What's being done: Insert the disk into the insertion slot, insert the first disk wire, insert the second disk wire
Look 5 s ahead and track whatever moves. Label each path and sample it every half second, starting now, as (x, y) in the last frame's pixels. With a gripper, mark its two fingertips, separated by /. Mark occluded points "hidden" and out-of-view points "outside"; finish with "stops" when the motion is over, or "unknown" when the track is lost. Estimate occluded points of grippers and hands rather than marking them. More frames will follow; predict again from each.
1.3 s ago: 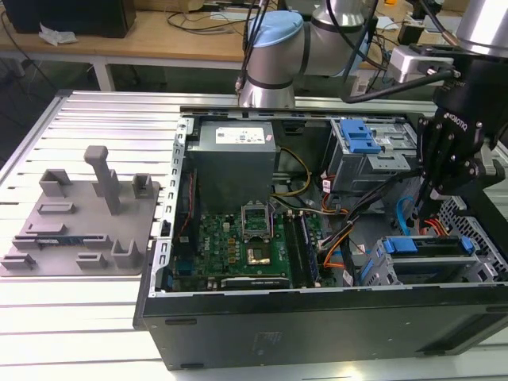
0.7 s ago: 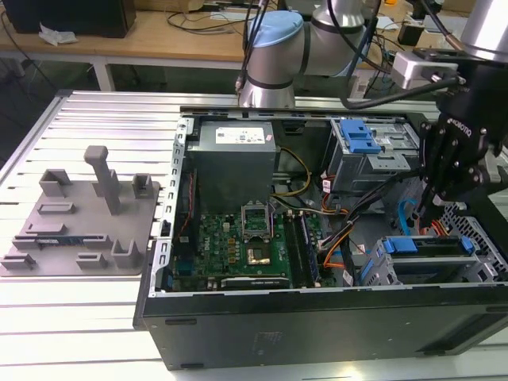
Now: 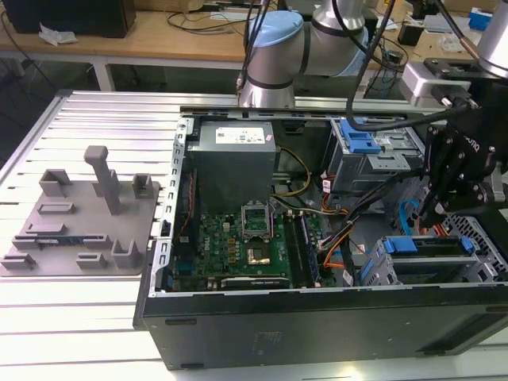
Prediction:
gripper: (430, 216)/(432, 220) (431, 219)/(433, 223) (436, 223)/(438, 227) (436, 224)/(438, 228) (436, 224)/(438, 228) (434, 225)/(436, 229) (432, 223)/(434, 227) (432, 223)/(434, 227) (433, 224)/(435, 228) (435, 227)/(437, 231) (436, 227)/(439, 231)

